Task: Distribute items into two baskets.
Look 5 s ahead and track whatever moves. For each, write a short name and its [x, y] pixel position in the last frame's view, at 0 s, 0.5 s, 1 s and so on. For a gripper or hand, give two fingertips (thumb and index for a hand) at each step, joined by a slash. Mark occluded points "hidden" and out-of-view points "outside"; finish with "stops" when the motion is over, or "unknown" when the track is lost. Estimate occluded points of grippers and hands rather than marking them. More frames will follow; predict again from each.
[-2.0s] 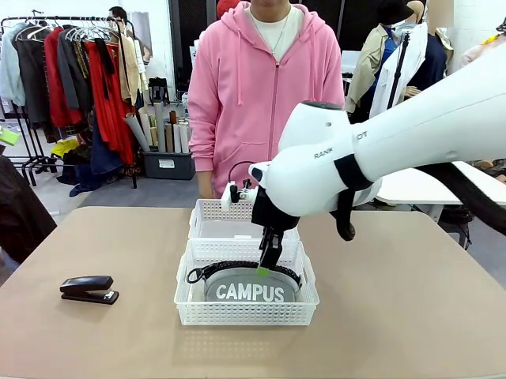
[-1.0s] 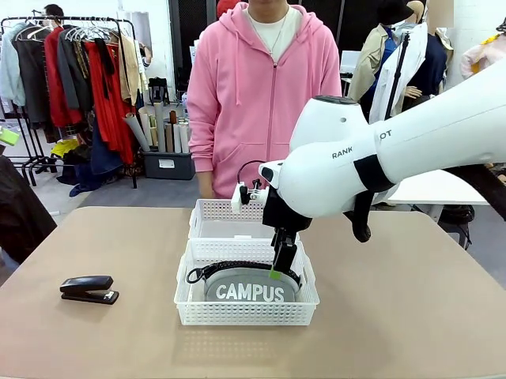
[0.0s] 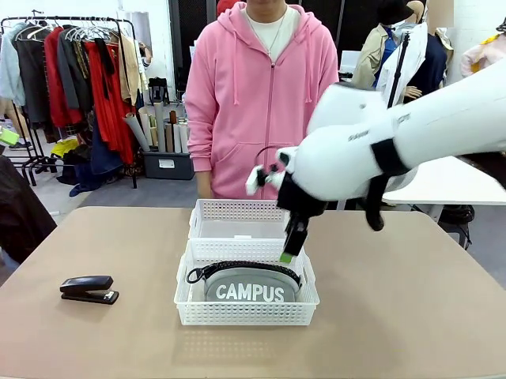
hand on the left: [213, 215]/[208, 225] [213, 215]/[208, 225] [211, 215]/[207, 225] [210, 214]/[206, 225] [203, 208]/[196, 218] [171, 189]/[153, 199] [153, 212]/[116, 227] [149, 214]/[113, 228] [146, 215]/[110, 229] [151, 218]/[115, 233] [154, 220]/[119, 235]
hand on the right: outside [298, 222]/[301, 232] [296, 221]/[299, 231] [295, 221]/[298, 231] [294, 221]/[297, 231] [291, 221]/[294, 231] [288, 219]/[291, 229] stops
robot's left gripper: [15, 141]/[3, 149] [15, 141]/[3, 149] [15, 141]/[3, 149] [15, 141]/[3, 149] [15, 141]/[3, 149] [15, 141]/[3, 149] [15, 141]/[3, 149] [15, 141]/[3, 149] [33, 151]/[21, 157] [51, 183]/[41, 181] [68, 214]/[62, 204]
robot's right gripper: [292, 233]/[285, 260] [369, 205]/[356, 219] [434, 180]/[415, 178] [460, 172]/[440, 168] stops

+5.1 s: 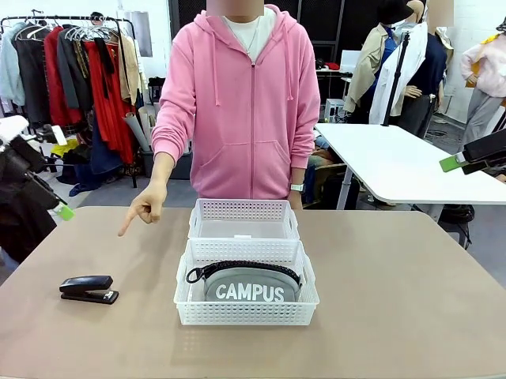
black stapler: [89, 290] [89, 290] [89, 290] [89, 290] [89, 290] [89, 290] [89, 290] [89, 290] [90, 285] [92, 272] [94, 259]
hand on the left: [155, 220]/[119, 235] [159, 223]/[124, 238] [160, 225]/[126, 239] [161, 226]/[127, 241] [162, 225]/[128, 241] [161, 225]/[127, 240] [160, 223]/[127, 238] [161, 217]/[132, 230] [171, 211]/[148, 222] [186, 212]/[171, 223] [202, 214]/[193, 224]
robot's left gripper: [70, 219]/[65, 208] [71, 247]/[73, 229] [67, 273]/[78, 248] [52, 287]/[72, 262] [57, 281]/[80, 254] [70, 286]/[91, 259] [77, 298]/[97, 271] [81, 305]/[101, 278] [85, 303]/[99, 283] [89, 298]/[96, 288] [89, 297]/[96, 286]

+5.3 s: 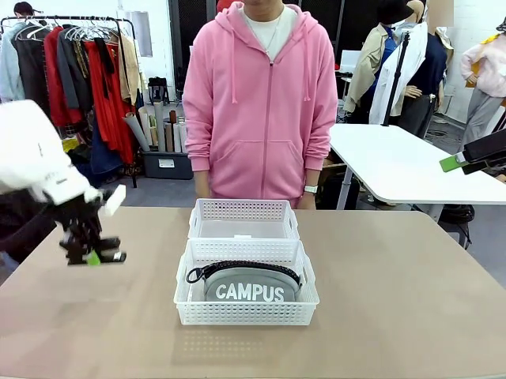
black stapler: [96, 252] [94, 212] [93, 181] [92, 182] [92, 182] [92, 182] [98, 183] [113, 184] [137, 184] [166, 186] [193, 192]
hand on the left: [211, 215]/[206, 225] [216, 214]/[212, 225] [219, 214]/[215, 224] [219, 208]/[214, 218] [244, 180]/[235, 192] [257, 160]/[244, 183] [253, 162]/[240, 186] [250, 163]/[238, 187] [249, 164]/[238, 188] [252, 165]/[240, 188] [256, 166]/[244, 189]
hand on the right: [296, 220]/[300, 231] [305, 218]/[308, 229] [309, 218]/[313, 229] [298, 223]/[301, 233] [294, 221]/[297, 231] [287, 219]/[291, 229] [284, 218]/[287, 229] [283, 219]/[287, 229] [284, 219]/[287, 229] [287, 219]/[290, 229] [290, 220]/[293, 230]
robot's left gripper: [96, 262]/[102, 253] [93, 208]/[98, 200] [93, 191]/[98, 183] [92, 193]/[97, 185] [92, 193]/[97, 185] [92, 193]/[97, 185] [92, 193]/[97, 185] [106, 193]/[111, 185] [141, 193]/[144, 186] [169, 196]/[172, 188] [199, 200]/[201, 192]

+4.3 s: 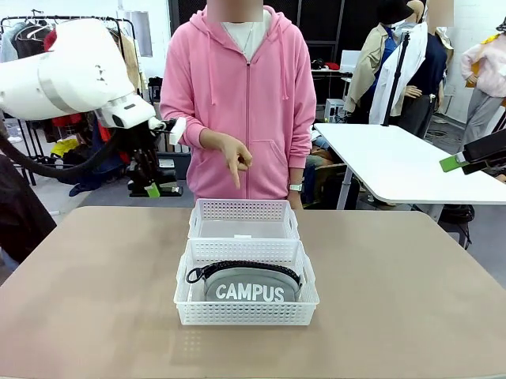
black stapler: [155, 184] [182, 190] [209, 195] [227, 201] [237, 204] [242, 212] [243, 222] [241, 230] stops
hand on the left: [250, 165]/[239, 188] [254, 166]/[242, 189] [258, 166]/[246, 190] [257, 168]/[246, 190] [252, 169]/[244, 188] [236, 185]/[230, 201] [212, 210]/[206, 220] [211, 214]/[206, 224] stops
robot's left gripper: [157, 195]/[160, 187] [188, 198]/[191, 190] [211, 204]/[213, 197] [233, 210]/[234, 204] [242, 214]/[243, 207] [244, 220]/[244, 213] [245, 230]/[245, 222] [243, 238]/[244, 230] [243, 237]/[243, 230] [242, 237]/[243, 224] [236, 227]/[236, 210]

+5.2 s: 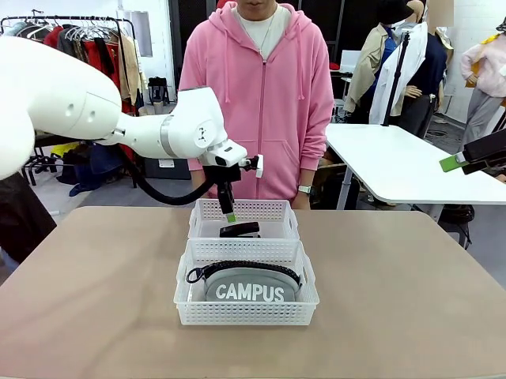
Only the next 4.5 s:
robot's left gripper: [234, 221]/[233, 203] [229, 219]/[229, 203] [231, 219]/[231, 202] [232, 219]/[231, 202] [206, 194]/[203, 178] [169, 161]/[163, 153] [121, 150]/[116, 148] [87, 159]/[83, 158] [64, 169]/[61, 167] [63, 164]/[59, 163]

